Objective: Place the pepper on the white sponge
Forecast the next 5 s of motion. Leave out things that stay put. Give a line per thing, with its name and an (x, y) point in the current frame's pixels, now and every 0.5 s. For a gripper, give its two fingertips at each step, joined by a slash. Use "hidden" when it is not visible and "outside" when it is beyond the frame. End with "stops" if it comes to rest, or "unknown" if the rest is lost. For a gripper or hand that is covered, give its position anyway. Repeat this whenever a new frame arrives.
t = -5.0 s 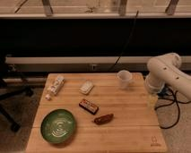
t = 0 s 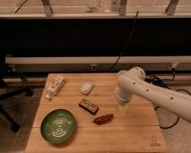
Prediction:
robot's right gripper: (120, 116)/(112, 97) (118, 117)/(110, 98) (116, 118)/(110, 99) (115, 119)/(109, 100) (114, 120)/(109, 101) (113, 121)/(109, 102) (113, 121)/(109, 102) (113, 122)/(108, 103) (112, 122)/(108, 103) stops

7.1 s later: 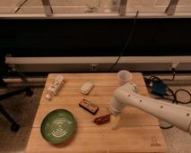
dark red pepper: (103, 119) (103, 119) (102, 118) (103, 115) (102, 112) (100, 108) (98, 104) (95, 100) (92, 96) (91, 93) (89, 90)
robot's right gripper: (111, 126)/(106, 107) (107, 122)/(104, 113) (107, 117)/(106, 116) (107, 115)/(106, 114) (106, 113)/(106, 112) (104, 109)/(104, 108) (101, 104)/(101, 103) (99, 99)/(98, 98) (97, 95)/(96, 94) (95, 93)/(95, 92) (93, 90)/(93, 89)

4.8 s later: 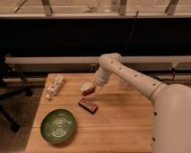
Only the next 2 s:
dark red pepper: (90, 91) (88, 88) (87, 86) (90, 89) (92, 91)
robot's right gripper: (94, 91)/(94, 90) (92, 88)/(91, 87) (92, 89)/(88, 82) (93, 93)/(88, 78) (92, 94)/(87, 78)

